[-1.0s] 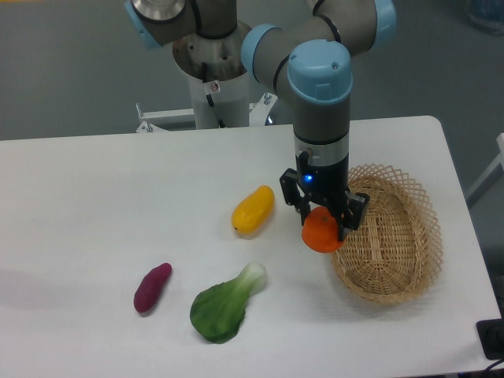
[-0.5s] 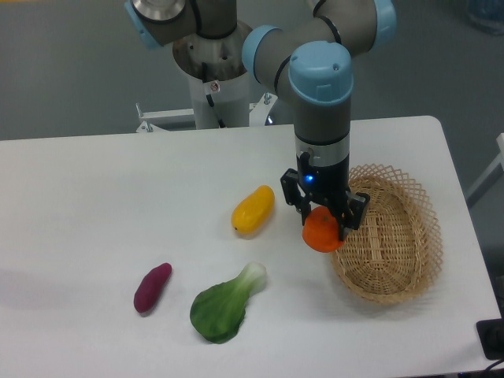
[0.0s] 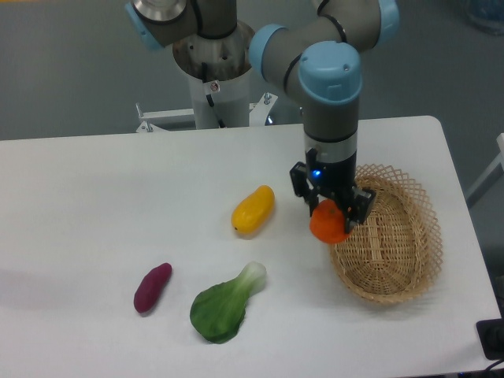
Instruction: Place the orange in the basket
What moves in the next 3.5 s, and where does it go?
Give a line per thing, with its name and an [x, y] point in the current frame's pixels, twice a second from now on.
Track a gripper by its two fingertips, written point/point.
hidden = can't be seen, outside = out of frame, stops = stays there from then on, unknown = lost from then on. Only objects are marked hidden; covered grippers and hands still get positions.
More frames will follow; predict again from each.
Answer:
orange: [330, 222] [356, 208] [381, 194] [369, 195] stops
gripper: [345, 229]/[319, 217] [394, 194]/[370, 182] [394, 198]/[371, 188] [382, 198]/[358, 189] [387, 202]/[357, 191] [403, 207]/[363, 192] [417, 209]/[373, 194] [404, 203]/[360, 181]

